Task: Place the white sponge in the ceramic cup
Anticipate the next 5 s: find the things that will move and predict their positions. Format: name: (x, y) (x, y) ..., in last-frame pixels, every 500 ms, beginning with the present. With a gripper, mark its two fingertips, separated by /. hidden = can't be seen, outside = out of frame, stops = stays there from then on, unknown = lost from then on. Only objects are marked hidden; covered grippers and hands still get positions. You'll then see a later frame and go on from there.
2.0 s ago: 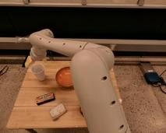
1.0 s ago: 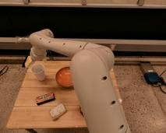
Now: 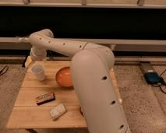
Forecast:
white sponge: (58, 112) (58, 112) (58, 112) (58, 112) (58, 112) (58, 112) (58, 112) (58, 112) (58, 112) (57, 112) (53, 114)
robot's right gripper: (27, 67)/(44, 62) (27, 67)/(44, 62) (31, 67)/(47, 61) (28, 81)/(46, 72) (31, 101)/(49, 89) (47, 107)/(62, 95) (53, 106)/(68, 96) (50, 109)/(66, 99) (49, 113)/(64, 102) (52, 113)/(63, 105) (56, 109)/(59, 108)

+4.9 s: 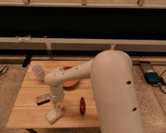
white sponge: (54, 115) (51, 109) (52, 90) (54, 73) (50, 61) (44, 58) (39, 62) (39, 64) (39, 64) (38, 65) (38, 66)
robot's right gripper: (55, 110)/(60, 107) (54, 103)/(55, 102) (54, 85)/(55, 84) (57, 68)/(58, 67) (51, 56)/(52, 55) (46, 53)/(47, 53) (41, 57)/(41, 57) (41, 59)/(42, 58) (38, 61)/(42, 56) (34, 65)/(44, 53) (34, 65)/(44, 53)

